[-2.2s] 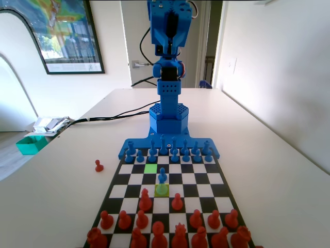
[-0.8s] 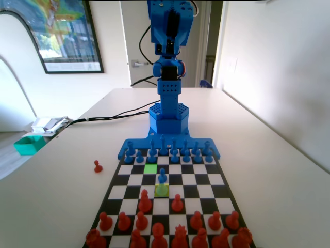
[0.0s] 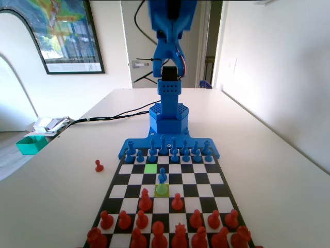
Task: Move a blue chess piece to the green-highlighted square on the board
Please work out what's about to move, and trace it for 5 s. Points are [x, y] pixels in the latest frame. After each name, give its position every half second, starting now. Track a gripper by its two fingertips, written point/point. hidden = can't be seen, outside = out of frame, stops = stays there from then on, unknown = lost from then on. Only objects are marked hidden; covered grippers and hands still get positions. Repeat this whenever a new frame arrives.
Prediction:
blue chess piece: [162, 187] [162, 187] [162, 187] [162, 187] [162, 187] [162, 187] [162, 187] [162, 187] [161, 187] [159, 185] [148, 168]
gripper: [167, 62]/[169, 62] [150, 125]/[156, 125] [160, 163]/[167, 163] [160, 177]/[167, 176] [158, 186]/[165, 185] [158, 193]/[166, 192] [158, 197]/[166, 196] [159, 198]/[166, 197] [159, 199]/[162, 198] [157, 196]/[158, 196] [145, 177]/[146, 176]

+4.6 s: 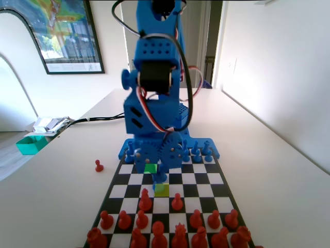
blue chess piece: [158, 184] [149, 167] stops
gripper: [155, 192]/[156, 191] [143, 172]/[144, 171] [148, 171]/[149, 170] [149, 171]/[150, 171] [148, 173]/[149, 172] [147, 174]/[148, 174] [147, 175]/[151, 174] [147, 172]/[153, 171] [147, 158]/[148, 158] [159, 102]/[159, 102] [168, 69]/[168, 69]

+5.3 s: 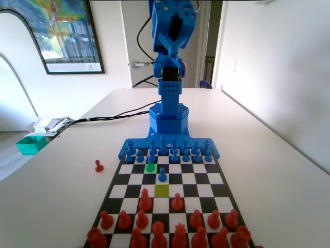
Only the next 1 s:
gripper: [170, 72]/[170, 72] [168, 63]/[168, 63] [166, 63]/[166, 63]

